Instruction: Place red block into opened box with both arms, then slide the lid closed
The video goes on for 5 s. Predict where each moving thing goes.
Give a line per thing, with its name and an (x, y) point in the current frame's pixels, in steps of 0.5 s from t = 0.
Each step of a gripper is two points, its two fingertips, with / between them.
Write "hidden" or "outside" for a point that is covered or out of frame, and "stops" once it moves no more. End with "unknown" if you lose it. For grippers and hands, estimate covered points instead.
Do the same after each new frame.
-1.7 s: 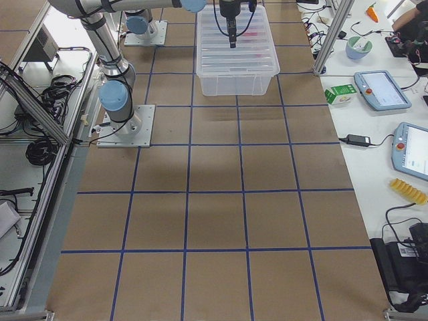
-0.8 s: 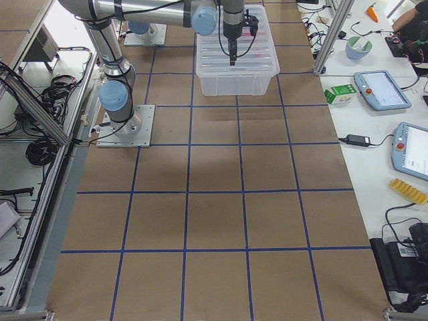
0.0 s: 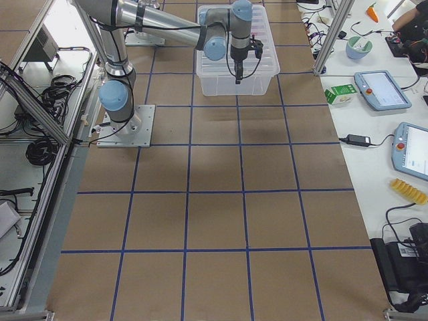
clear ribbed plastic lid: (236, 38) (236, 42) (237, 47) (237, 52) (237, 56) (237, 58) stops
right gripper: (238, 84)/(238, 80) (237, 89)/(237, 85) (238, 95)/(238, 91) (238, 100)/(238, 96) (238, 103)/(238, 99) (237, 106)/(237, 102) (237, 107)/(237, 103) (237, 109)/(237, 105) (236, 96)/(236, 92) (234, 78)/(234, 75) (233, 65)/(233, 62)

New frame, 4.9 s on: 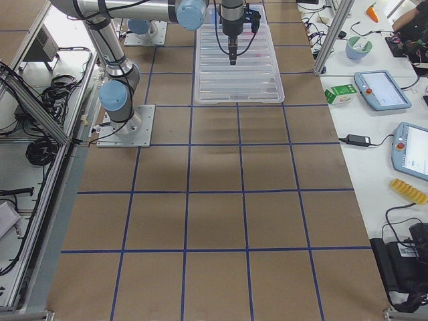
clear ribbed plastic lid: (237, 61) (237, 61) (237, 61) (237, 61) (237, 61) (237, 61) (237, 59) (237, 55) (237, 50) (236, 45) (236, 41)
right gripper: (233, 65)/(233, 62) (235, 65)/(235, 62) (237, 65)/(237, 62) (237, 78)/(237, 75) (235, 100)/(235, 97) (232, 115)/(232, 111) (230, 121)/(230, 117) (231, 115)/(231, 111) (231, 108)/(231, 104) (230, 101)/(230, 97) (230, 96)/(230, 92)

